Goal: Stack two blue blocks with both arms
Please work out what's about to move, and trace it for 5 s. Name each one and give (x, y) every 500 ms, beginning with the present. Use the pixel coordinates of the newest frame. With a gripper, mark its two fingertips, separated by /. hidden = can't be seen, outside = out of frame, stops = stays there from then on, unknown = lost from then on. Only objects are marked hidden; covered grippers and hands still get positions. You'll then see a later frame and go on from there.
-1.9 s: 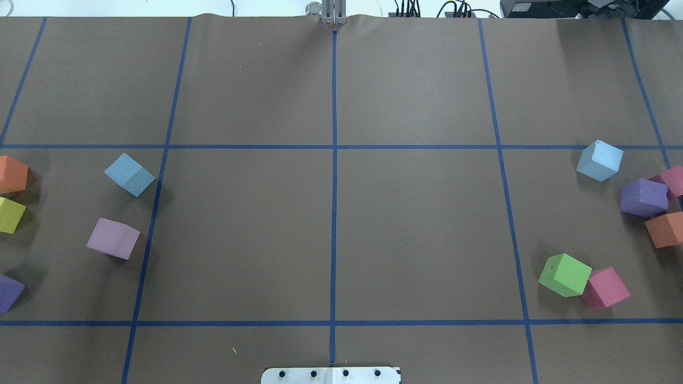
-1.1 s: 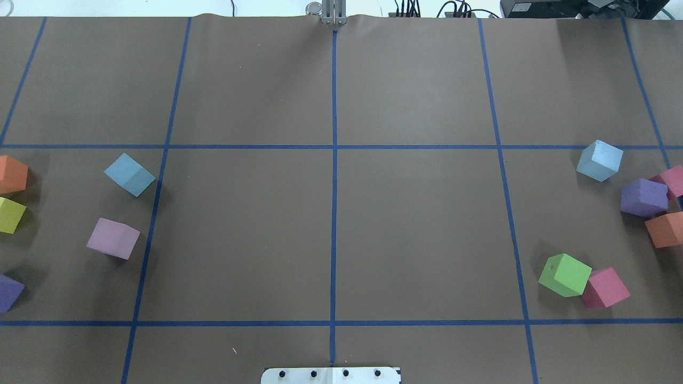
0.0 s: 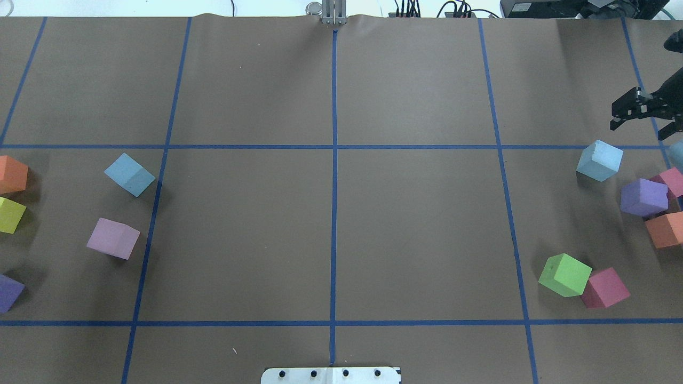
light blue block: (600, 161) (600, 161) (600, 161) (600, 162) (601, 163) (604, 165) (597, 160) (580, 145) (503, 161) (411, 185) (332, 206)
robot's right gripper: (613, 128)/(658, 136) (586, 133)/(626, 143) (585, 146)/(625, 155) (591, 154)/(631, 163) (588, 160)/(628, 168) (584, 164)/(622, 172) (579, 163)/(605, 168) (534, 140)/(559, 143) (430, 153)/(456, 153) (340, 192)/(366, 193) (323, 212)/(350, 212)

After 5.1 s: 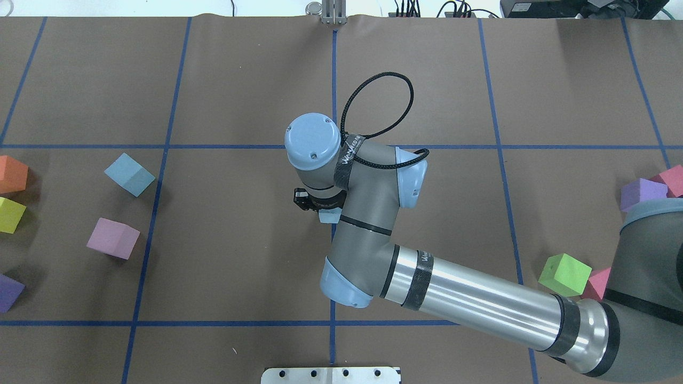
robot's left gripper: outside outside outside outside outside outside outside (9, 116)/(42, 131) (86, 145)/(119, 161) (116, 158)/(146, 176) (119, 160)/(148, 177)
robot's right gripper: (323, 213)/(350, 213) (323, 213)/(349, 213) (321, 212)/(348, 212) (308, 200)/(348, 200) (340, 146)/(384, 145) (448, 125)/(493, 120) (585, 112)/(629, 103) outside outside stops

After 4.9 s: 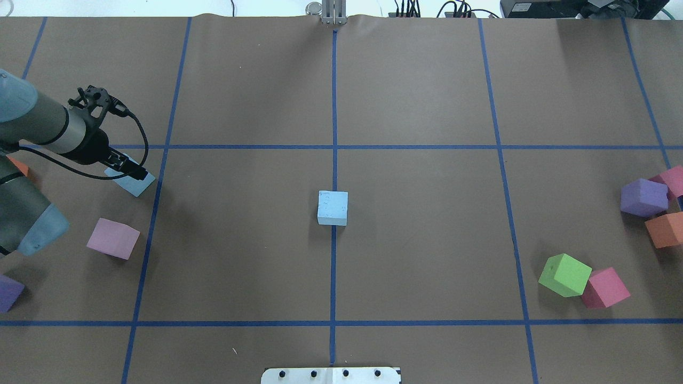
light blue block: (129, 175) (129, 175) (138, 175) (148, 176) (205, 174) (272, 177) (321, 195) (330, 193) stops
robot's left gripper: (118, 160)/(148, 177) (125, 163)/(154, 179) (128, 167)/(154, 181) (145, 171)/(163, 181) (201, 162)/(220, 165) (267, 169)/(291, 170) (313, 190)/(338, 189) (322, 190)/(346, 189) (321, 191)/(345, 190) (318, 193)/(347, 192) (314, 189)/(357, 188)

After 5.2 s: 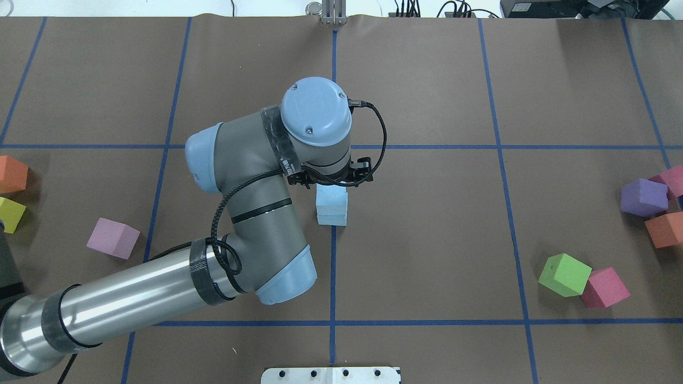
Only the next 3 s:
robot's left gripper: (306, 179)/(351, 178) (233, 156)/(279, 163) (64, 123)/(107, 137) outside outside outside outside

